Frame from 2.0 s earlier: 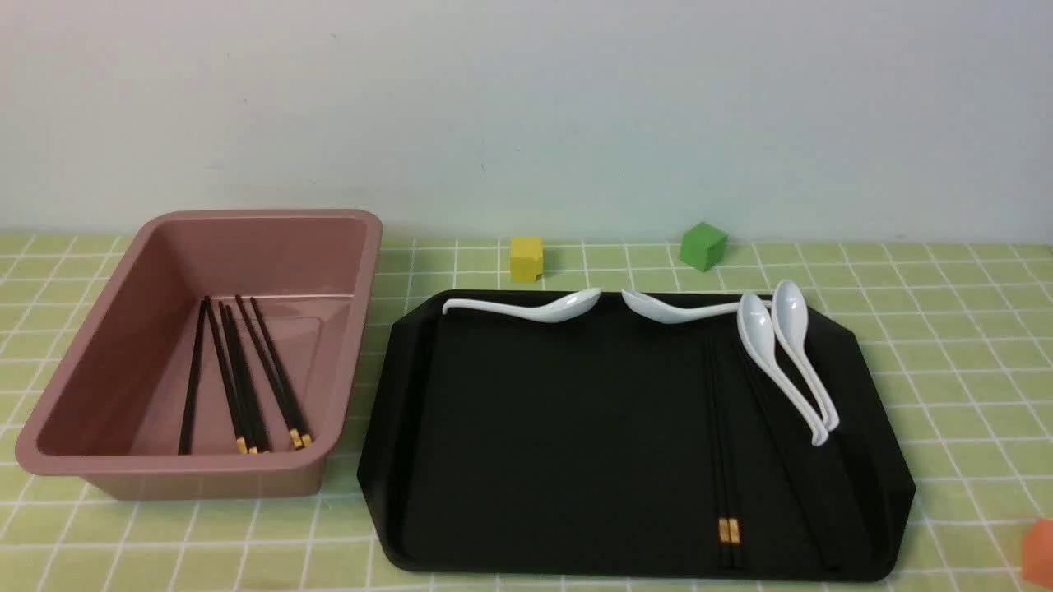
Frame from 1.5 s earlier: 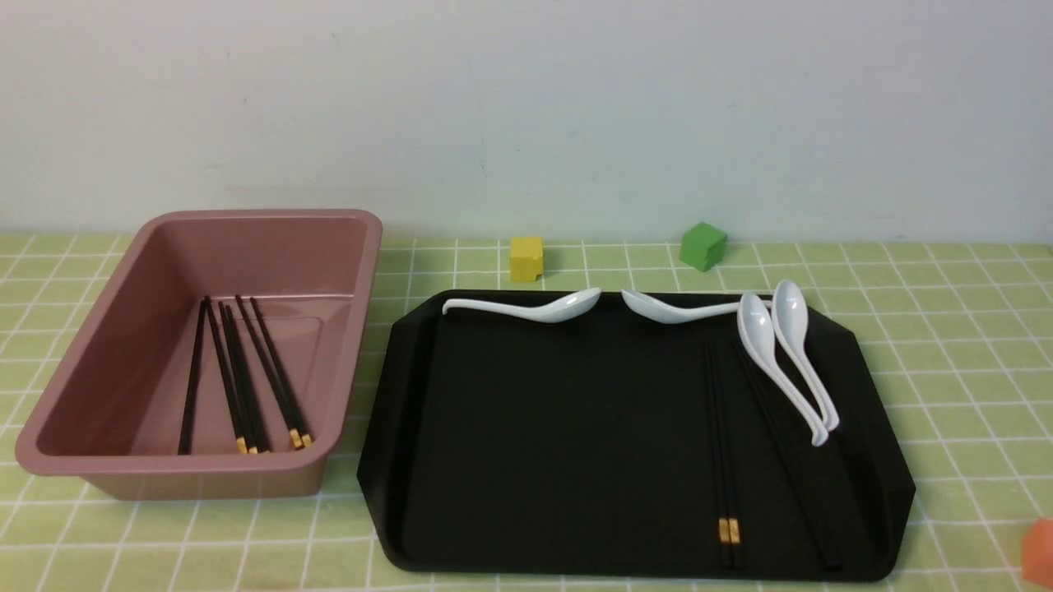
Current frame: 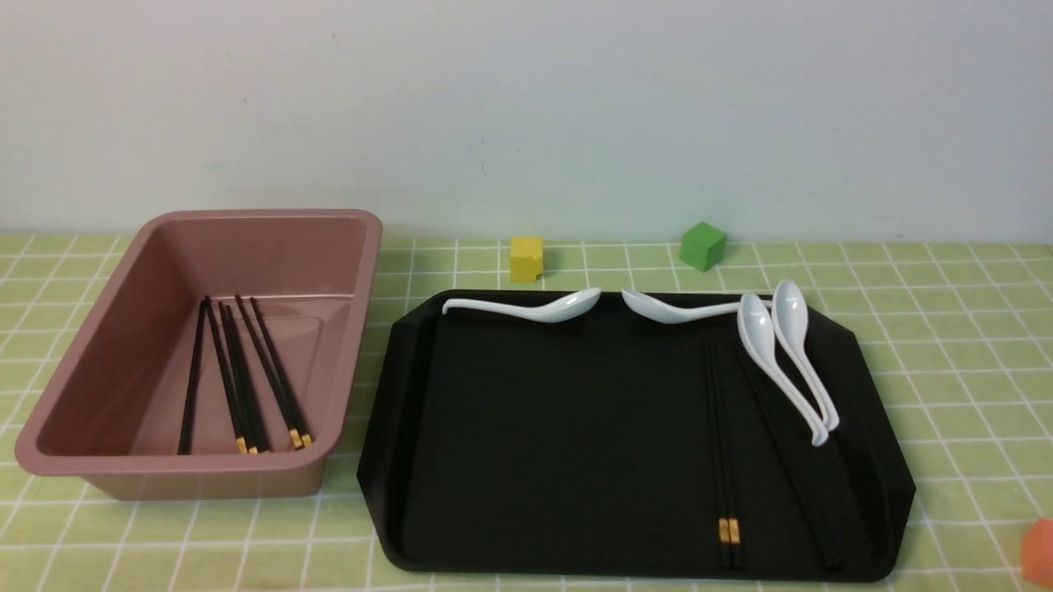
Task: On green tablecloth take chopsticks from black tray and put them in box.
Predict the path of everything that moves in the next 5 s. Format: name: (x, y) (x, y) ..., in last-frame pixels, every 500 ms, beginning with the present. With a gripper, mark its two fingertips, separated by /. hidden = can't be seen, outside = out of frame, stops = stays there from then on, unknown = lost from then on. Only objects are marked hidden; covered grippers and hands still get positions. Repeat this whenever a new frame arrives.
pair of black chopsticks with gold bands: (721, 455) (721, 455) (721, 455) (721, 455) (721, 455) (721, 455) (724, 455) (689, 429) (441, 322) (244, 254) (254, 338)
robot's right gripper: outside outside outside outside (782, 529)/(785, 529) (714, 488)/(751, 485) (713, 513)/(750, 509) (743, 478)/(763, 476) (436, 279)/(455, 279) (256, 335)/(281, 330) (297, 350)/(310, 344)

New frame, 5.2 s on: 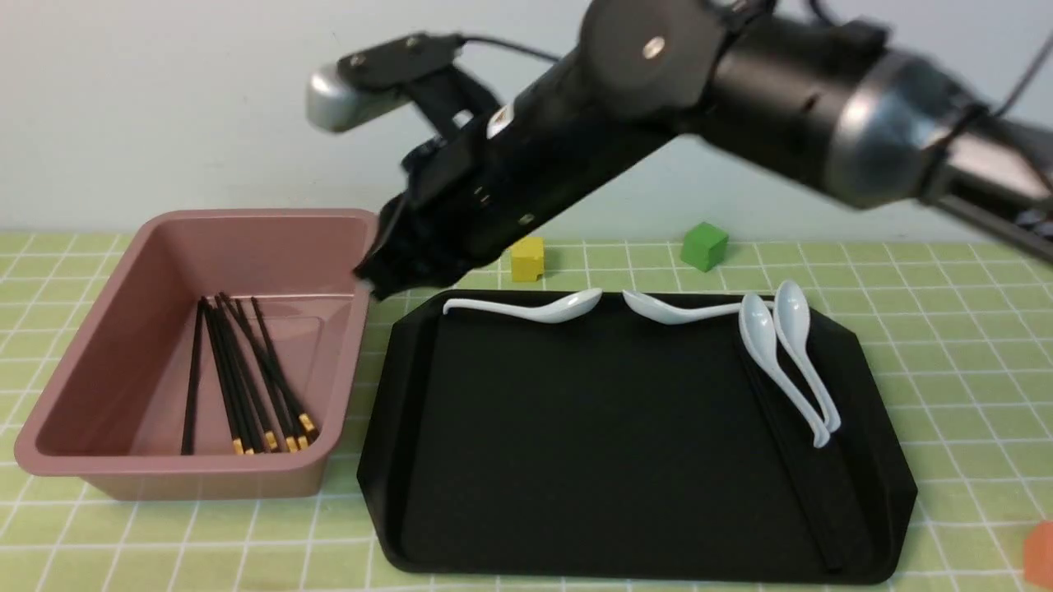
robot's right gripper: (371, 279)/(372, 279) (880, 77)/(882, 75) outside outside outside outside outside outside outside stops

